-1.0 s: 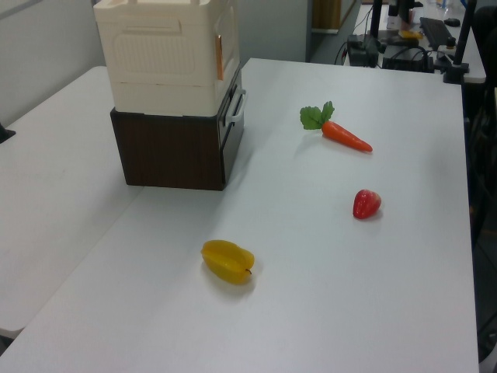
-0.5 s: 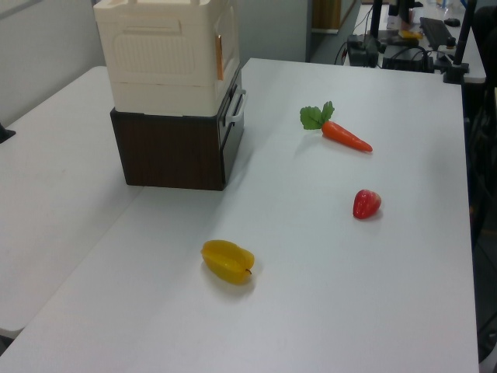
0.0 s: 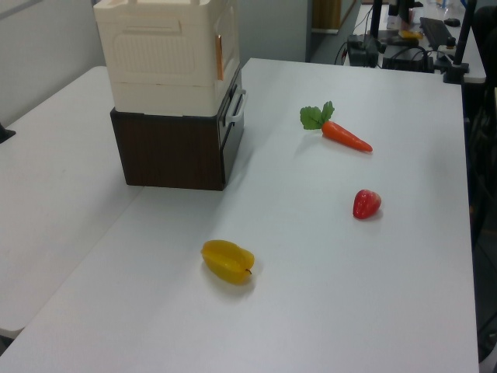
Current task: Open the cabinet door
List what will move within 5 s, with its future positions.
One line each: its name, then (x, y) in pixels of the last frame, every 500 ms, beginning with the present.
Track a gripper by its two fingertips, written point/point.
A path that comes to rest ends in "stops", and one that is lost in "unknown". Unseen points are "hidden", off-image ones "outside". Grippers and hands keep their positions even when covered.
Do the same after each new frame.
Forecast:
cream cabinet door with copper handle: (226, 42) (226, 42) (226, 42) (226, 42) (226, 42) (226, 42) (226, 42) (223, 42) (222, 42) (235, 42) (257, 39)
gripper: (411, 6)/(395, 14) (406, 9)/(391, 17) (406, 13)/(392, 21) (379, 23)/(368, 26) (319, 26)/(308, 29) (262, 36)/(251, 42) (227, 52)/(217, 59) (219, 61)/(213, 65) (217, 61)/(214, 64) (245, 59)/(243, 61) (294, 52)/(293, 53)

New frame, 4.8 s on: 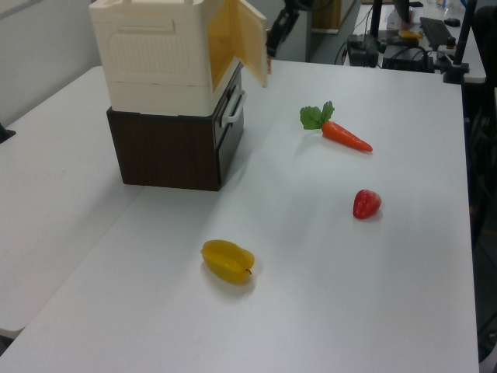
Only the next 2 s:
cream cabinet door with copper handle: (251, 40) (270, 35) (279, 30) (283, 28) (283, 26)
gripper: (272, 56)/(270, 58) (329, 40)/(325, 43) (375, 23)/(362, 28) (386, 19)/(374, 27) (389, 19)/(376, 28)

